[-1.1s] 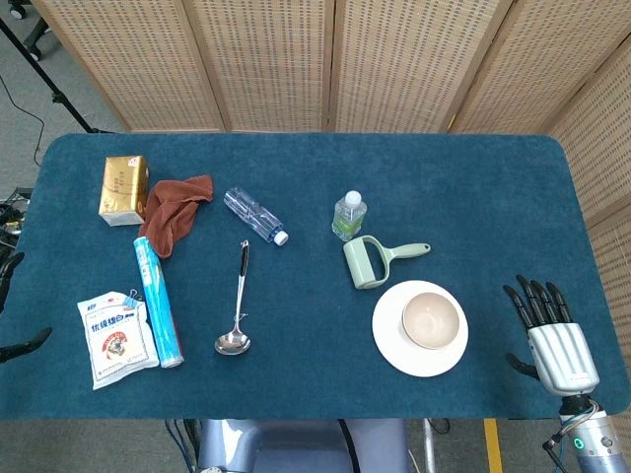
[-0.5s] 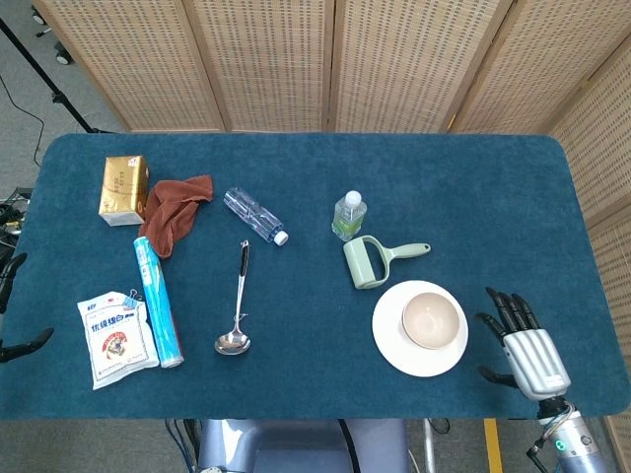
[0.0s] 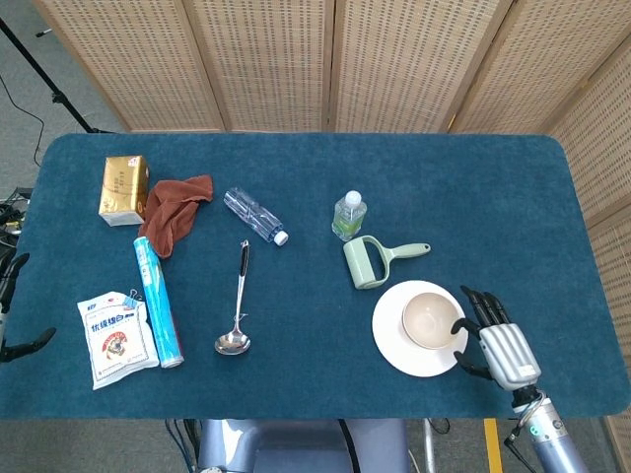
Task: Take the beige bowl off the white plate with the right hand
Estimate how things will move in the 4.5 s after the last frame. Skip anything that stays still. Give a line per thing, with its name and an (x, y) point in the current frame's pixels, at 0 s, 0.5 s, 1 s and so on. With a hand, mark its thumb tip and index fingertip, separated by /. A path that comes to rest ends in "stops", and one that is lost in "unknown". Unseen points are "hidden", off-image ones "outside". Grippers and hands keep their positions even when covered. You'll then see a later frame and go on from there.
beige bowl: (431, 320) (431, 320) (431, 320) (430, 320) (428, 317) (429, 295) (442, 256) (459, 240) (463, 243) (464, 242)
left robot hand: (54, 329)/(29, 254) (50, 328)/(21, 253) (48, 327)/(18, 252) (46, 326)/(16, 251) (46, 327)/(16, 251) (48, 328)/(17, 252) (50, 328)/(22, 253) (54, 328)/(27, 254) (55, 333)/(30, 260) (53, 339)/(30, 266)
right robot hand: (456, 353)/(453, 332) (448, 355)/(444, 336) (439, 355)/(436, 340) (436, 351)/(435, 343) (435, 348)/(435, 342) (437, 327)/(437, 321) (449, 290)/(448, 281) (465, 279)/(460, 249) (486, 299)/(481, 239) (514, 318)/(512, 252)

